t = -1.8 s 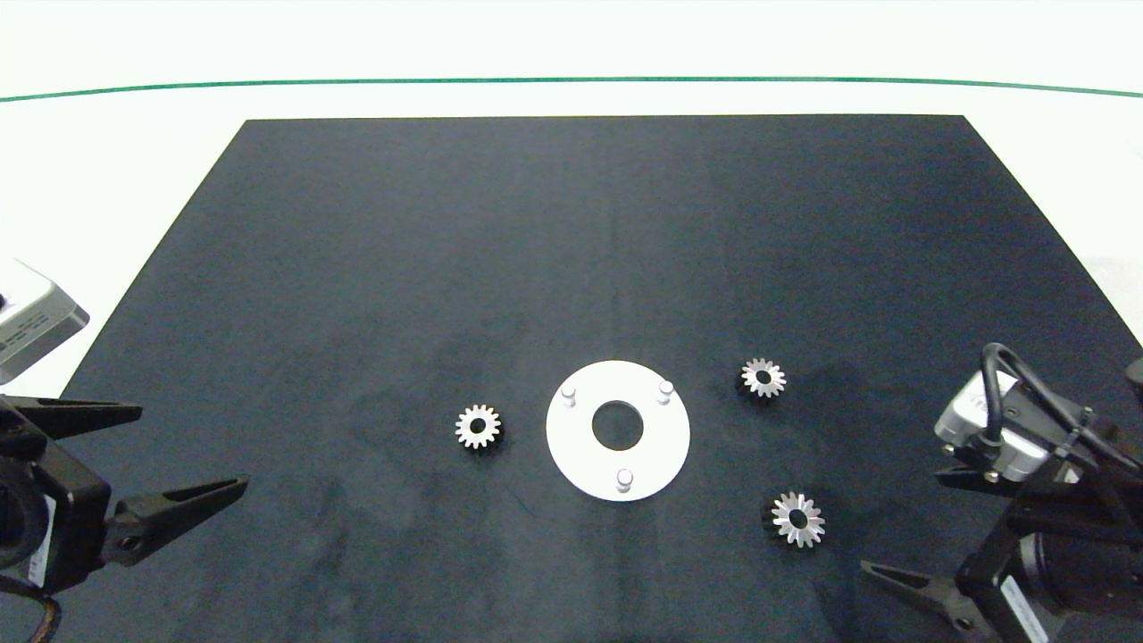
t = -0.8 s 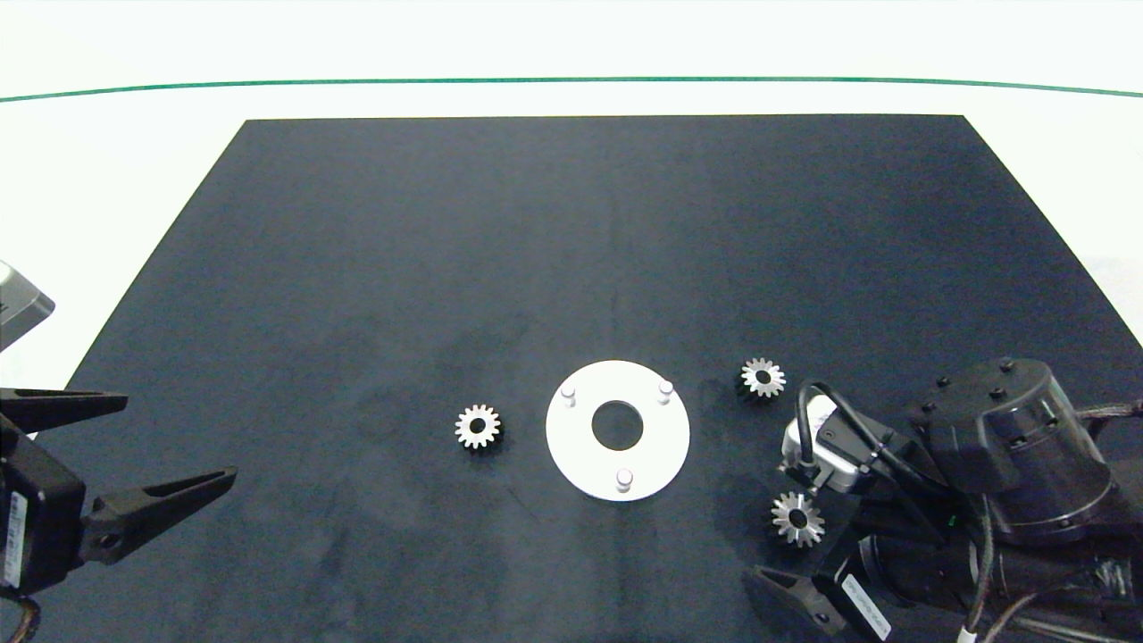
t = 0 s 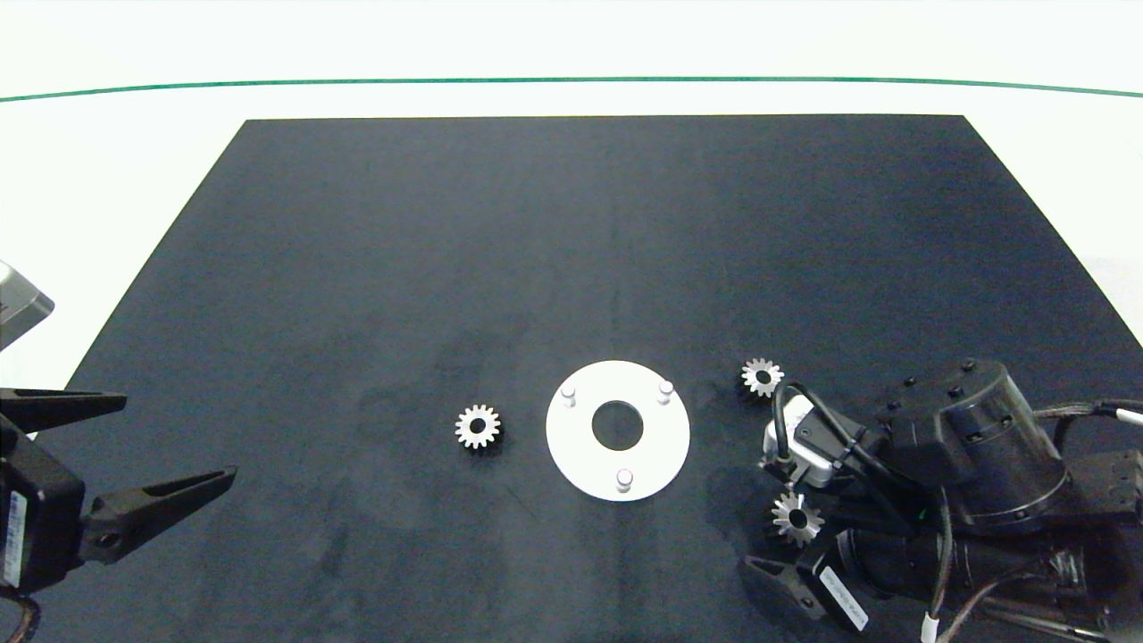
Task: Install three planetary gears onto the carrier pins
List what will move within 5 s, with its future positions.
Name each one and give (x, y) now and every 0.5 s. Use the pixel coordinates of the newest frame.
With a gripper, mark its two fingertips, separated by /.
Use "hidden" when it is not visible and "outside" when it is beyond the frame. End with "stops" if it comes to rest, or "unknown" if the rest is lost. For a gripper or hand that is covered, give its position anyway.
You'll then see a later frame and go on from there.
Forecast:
small silver gear: (797, 520) (796, 519) (795, 518) (795, 518) (795, 518) (795, 518) (796, 515) (789, 495) (749, 453) (680, 453) (641, 471)
robot's left gripper: (114, 400)/(227, 469) (113, 400)/(227, 468) (112, 400)/(226, 468) (111, 399)/(225, 468) (110, 399)/(224, 468) (109, 399)/(223, 467) (108, 397)/(222, 465) (101, 392)/(218, 461) (76, 378)/(199, 451) (60, 369)/(186, 443) (49, 364)/(178, 438)
robot's right gripper: (752, 554)/(806, 484) (763, 543)/(808, 487) (769, 532)/(804, 490) (774, 528)/(799, 497) (779, 522)/(794, 505) (784, 518)/(790, 510) (786, 515)/(789, 512) (785, 501)/(787, 498) (752, 434)/(754, 431) (668, 448)/(670, 445) (630, 471)/(633, 467)

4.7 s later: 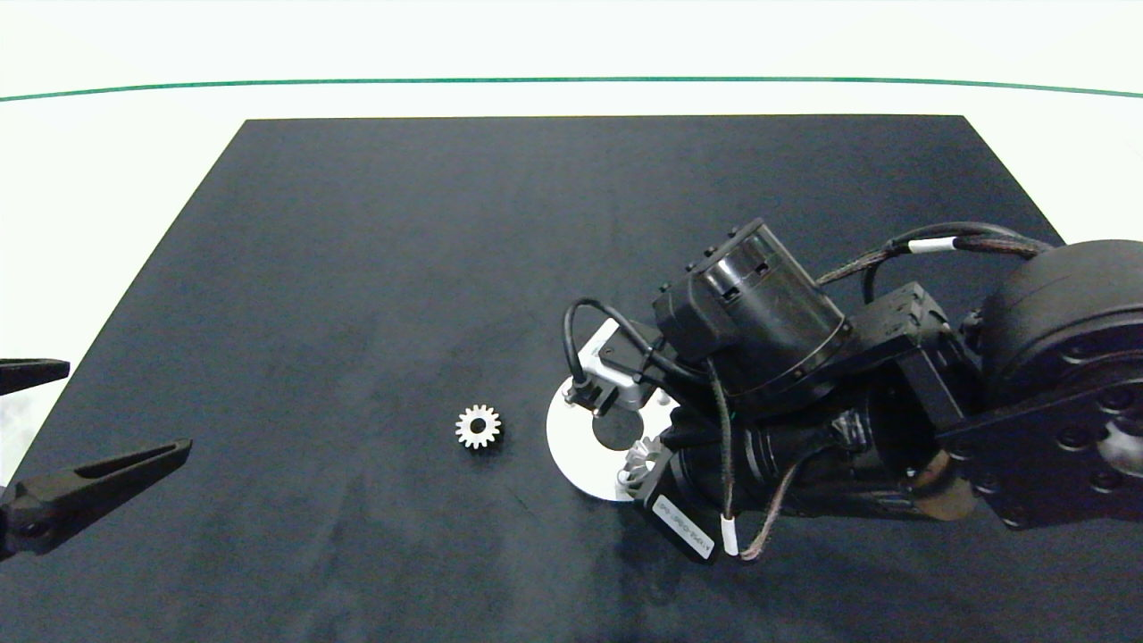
small silver gear: (646, 470) (637, 473) (627, 476) stops
robot's left gripper: (56, 367)/(183, 441) (47, 363)/(177, 437) (47, 363)/(176, 437) (45, 361)/(175, 435) (44, 361)/(174, 435) (27, 353)/(161, 429) (25, 353)/(160, 429) (35, 356)/(167, 431) stops
robot's right gripper: (643, 461)/(645, 458) (623, 470)/(625, 467) (617, 469)/(619, 466) (589, 516)/(644, 429) (586, 520)/(647, 424) (651, 498)/(717, 395) (804, 410)/(883, 348) (762, 418)/(834, 366) (731, 395)/(800, 347) (714, 397)/(779, 351) (718, 395)/(771, 356)

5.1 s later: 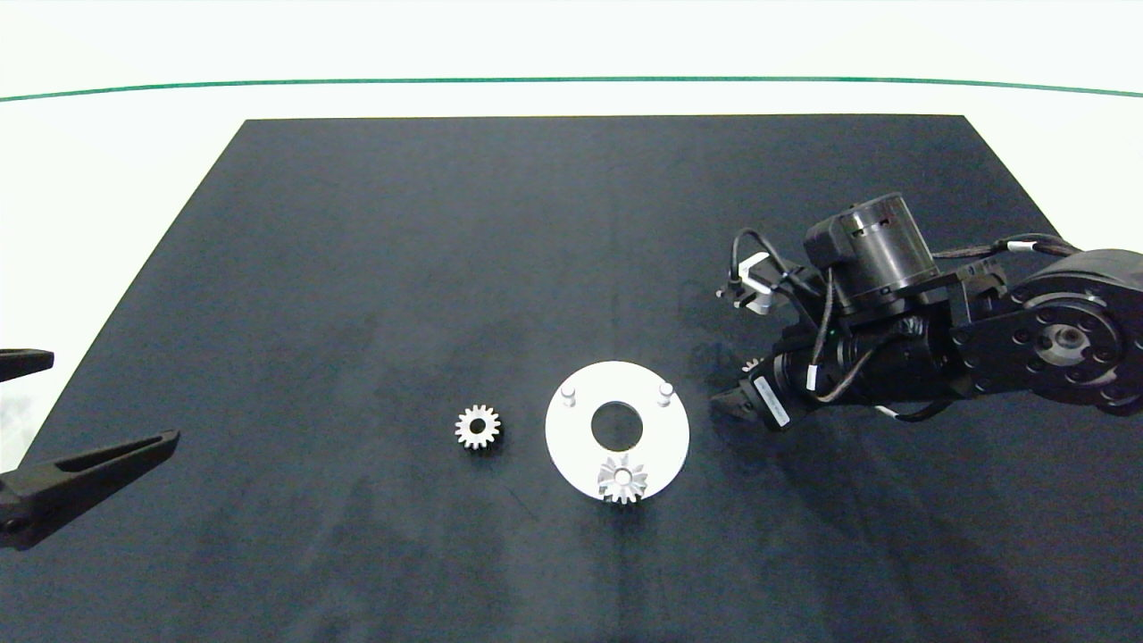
small silver gear: (763, 379) (760, 379) (757, 380) (756, 380) (756, 380) (757, 380) (731, 379) (692, 376) (678, 377) stops
robot's right gripper: (719, 394)/(770, 358) (726, 392)/(766, 363) (733, 388)/(762, 367) (738, 384)/(758, 370) (743, 381)/(753, 375) (745, 381)/(751, 377) (747, 365)/(753, 361) (691, 371)/(697, 365) (662, 376)/(668, 370) stops

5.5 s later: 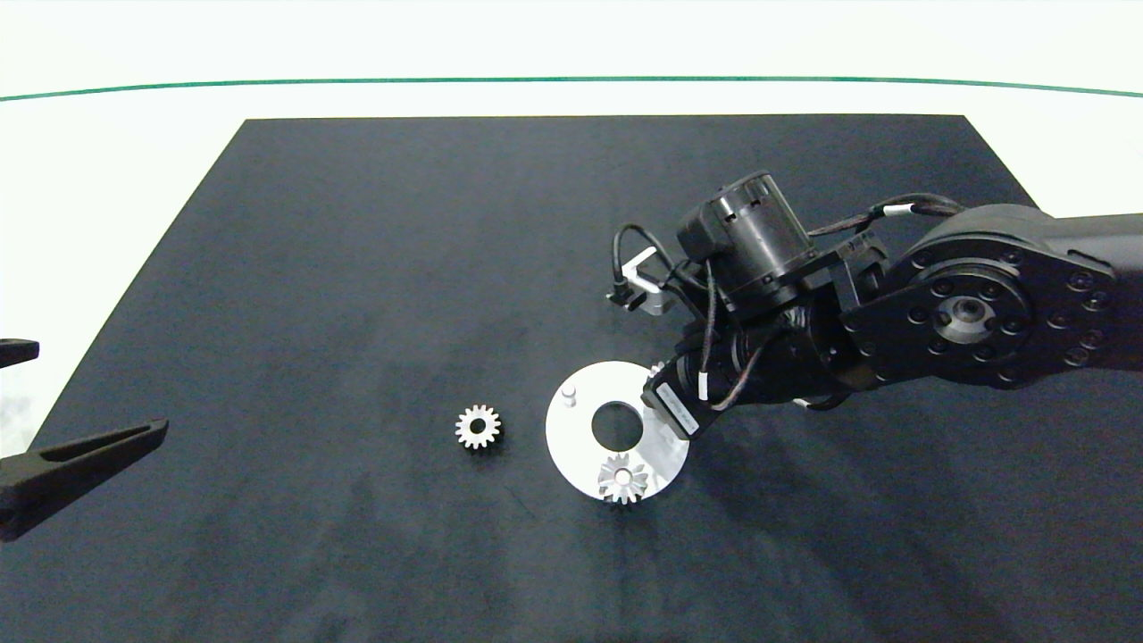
robot's left gripper: (25, 348)/(161, 422) (25, 348)/(161, 422) (25, 348)/(161, 423) (33, 353)/(167, 427) (154, 381)/(261, 453) (319, 400)/(401, 487) (391, 383)/(467, 457) (416, 379)/(488, 445) (421, 391)/(490, 455) (429, 399)/(491, 455) (443, 406)/(494, 452)
robot's right gripper: (658, 381)/(664, 375) (625, 412)/(693, 350) (630, 416)/(698, 353) (803, 408)/(886, 339) (997, 518)/(1102, 447) (1026, 560)/(1126, 473) (1050, 554)/outside stops

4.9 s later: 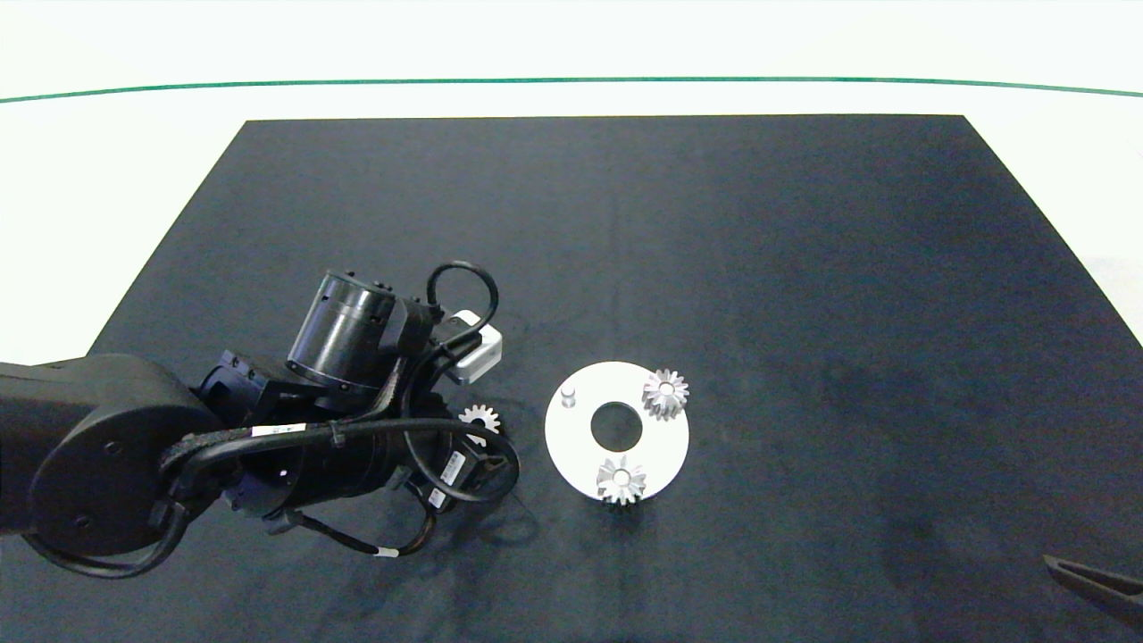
small silver gear: (479, 427) (479, 427) (479, 427) (479, 427) (477, 425) (476, 426) (487, 411) (506, 387) (538, 379) (564, 387) (566, 388)
robot's left gripper: (439, 407)/(493, 456) (450, 411)/(492, 449) (459, 416)/(490, 444) (464, 421)/(485, 439) (468, 425)/(479, 434) (472, 429)/(473, 430) (471, 420)/(471, 420) (499, 390)/(499, 390) (534, 382)/(534, 382) (561, 390)/(561, 390) (564, 393)/(564, 393)
robot's right gripper: (1052, 557)/outside (1051, 558)/outside (1050, 560)/outside (1049, 561)/outside (1048, 562)/outside (1047, 562)/outside (1052, 559)/outside (1088, 534)/outside (1106, 526)/outside stops

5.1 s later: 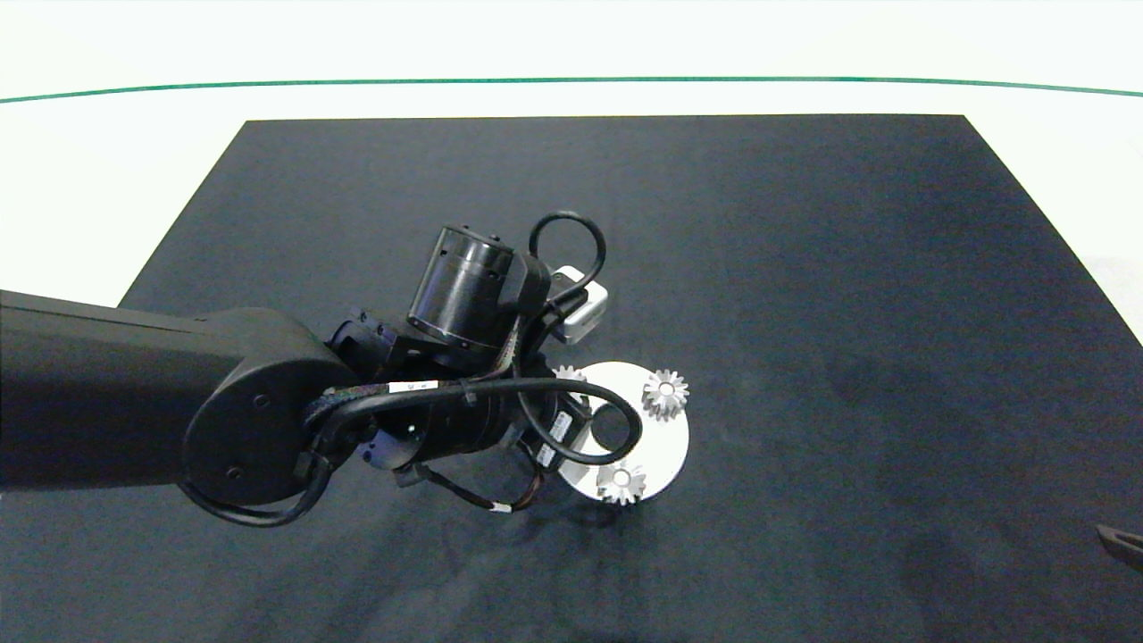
robot's left gripper: (563, 392)/(563, 392) (562, 389)/(562, 389) (567, 388)/(567, 388) (566, 385)/(566, 385) (563, 377)/(563, 377) (568, 371)/(568, 371) (561, 383)/(561, 383) (567, 382)/(567, 382) (580, 374)/(580, 374) (580, 379)/(580, 379) (565, 372)/(565, 372)

